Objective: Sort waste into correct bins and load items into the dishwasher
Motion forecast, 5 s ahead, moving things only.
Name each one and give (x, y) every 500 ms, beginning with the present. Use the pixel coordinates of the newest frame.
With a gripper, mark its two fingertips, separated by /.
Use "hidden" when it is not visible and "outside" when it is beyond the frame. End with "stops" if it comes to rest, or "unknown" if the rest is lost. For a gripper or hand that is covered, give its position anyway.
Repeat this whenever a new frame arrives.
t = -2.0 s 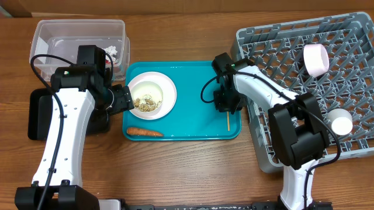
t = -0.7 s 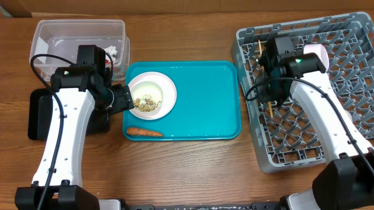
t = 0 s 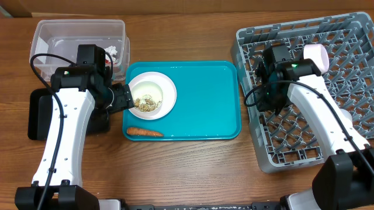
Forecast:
small white bowl: (147, 97) (147, 97) (147, 97) (147, 97) (144, 99) (121, 101) (106, 101) (96, 101) (92, 99) (93, 97) (89, 95)
rice and peanut scraps: (147, 103) (147, 103) (147, 103) (147, 103) (144, 106) (122, 106) (105, 107) (92, 108) (90, 109) (94, 111) (94, 110)
robot's left gripper: (108, 112)/(131, 104) (132, 91)/(157, 89) (157, 94)/(177, 93) (164, 101)/(172, 100) (163, 102)/(163, 102) (142, 101)/(142, 101) (102, 90)/(102, 90) (92, 91)/(92, 91) (95, 86)/(95, 86) (88, 84)/(87, 84) (84, 83)/(84, 82)
robot's right gripper: (260, 107)/(271, 105) (249, 86)/(279, 79) (265, 87)/(295, 86) stops

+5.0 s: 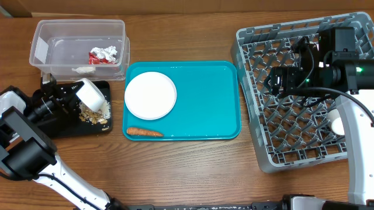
small white bowl: (89, 95) (87, 93) (89, 95) (100, 84) (127, 82) (161, 87) (196, 92) (195, 88) (195, 90) (212, 71) (230, 52)
robot's left gripper: (84, 83)/(84, 82) (82, 82)/(82, 82) (83, 83)/(83, 83) (97, 80)/(97, 80) (158, 80)/(159, 80) (210, 93)/(210, 93) (197, 91)/(211, 98) (117, 80)/(138, 76) (85, 92)/(108, 83) stops
robot's right gripper: (265, 88)/(295, 87) (265, 88)/(295, 87) (265, 88)/(295, 87) (265, 88)/(295, 87) (265, 88)/(295, 87) (265, 88)/(296, 87) (265, 88)/(296, 87) (243, 78)/(269, 75) (204, 91)/(226, 87) (216, 98)/(216, 98) (233, 73)/(233, 73)

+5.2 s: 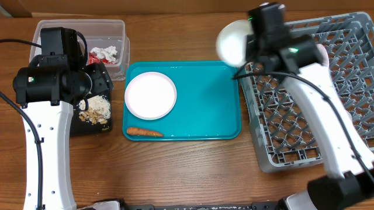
small white bowl: (237, 44) hidden hidden hidden (361, 65) (354, 67) (350, 67) stops
pale pink plate: (151, 96) (151, 96) (151, 96) (151, 96) (151, 96) (151, 96) (151, 96) (151, 96) (158, 90) (196, 63) (234, 35)
robot's right gripper: (267, 47)/(268, 47) outside outside outside (364, 71)/(372, 75) (342, 62)/(364, 71) (264, 51)/(290, 54) (186, 86)/(207, 79) (170, 100)/(185, 95) (192, 94)/(192, 94) (262, 37)/(262, 37)

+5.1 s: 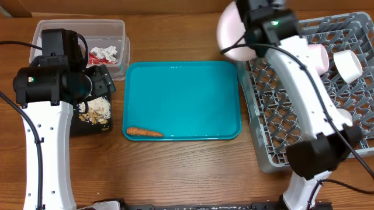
pale pink plate: (241, 30) (324, 34) (299, 49) (285, 48) (291, 46) stops
robot's left gripper: (83, 95)/(109, 84) (83, 94)/(109, 83) (83, 94)/(110, 83) (83, 94)/(110, 83) (83, 95)/(110, 83) (85, 103)/(113, 91) (119, 132)/(145, 114) (136, 139)/(154, 118) (136, 139)/(152, 117) (137, 137)/(153, 116) (143, 131)/(148, 125)
robot's right gripper: (282, 35)/(282, 35) (333, 51)/(333, 52) (310, 65)/(310, 65) (278, 68)/(295, 73) (272, 58)/(299, 68) (239, 79)/(268, 77) (236, 83)/(265, 80) stops

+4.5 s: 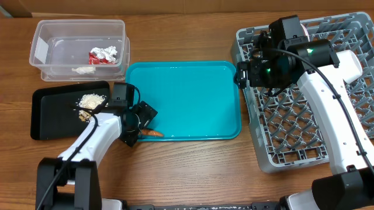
orange carrot: (146, 132) (147, 129) (148, 127) (105, 127) (63, 128) (62, 130) stops
robot's left gripper: (137, 137)/(153, 116) (143, 131)/(148, 125) (144, 128)/(147, 123) (83, 110)/(86, 105) (57, 131)/(59, 126) (51, 131)/(61, 111) (85, 100)/(113, 87) (107, 126)/(137, 122) (89, 130)/(125, 127) (75, 156)/(113, 148) (78, 165)/(114, 157)
robot's right gripper: (236, 85)/(265, 82) (236, 85)/(265, 82) (236, 85)/(265, 82) (237, 86)/(266, 83) (238, 88)/(267, 85) (237, 83)/(266, 81) (234, 61)/(263, 60) (267, 78)/(296, 87) (268, 85)/(297, 93) (280, 117)/(311, 124) (279, 118)/(310, 126)

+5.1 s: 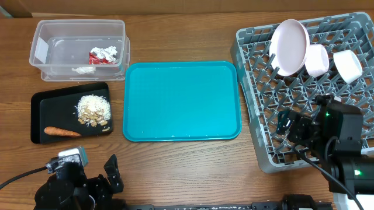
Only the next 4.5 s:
robot's left gripper: (78, 165)/(114, 157) (77, 166)/(114, 157) (78, 166)/(115, 157) (78, 166)/(115, 157) (78, 166)/(115, 157) (78, 166)/(115, 157) (75, 157)/(113, 148) (91, 128)/(122, 123) (102, 124)/(132, 123) (102, 124)/(133, 123)
robot's right gripper: (279, 118)/(310, 126) (282, 112)/(314, 120) (283, 110)/(314, 113) (271, 119)/(301, 117) stops

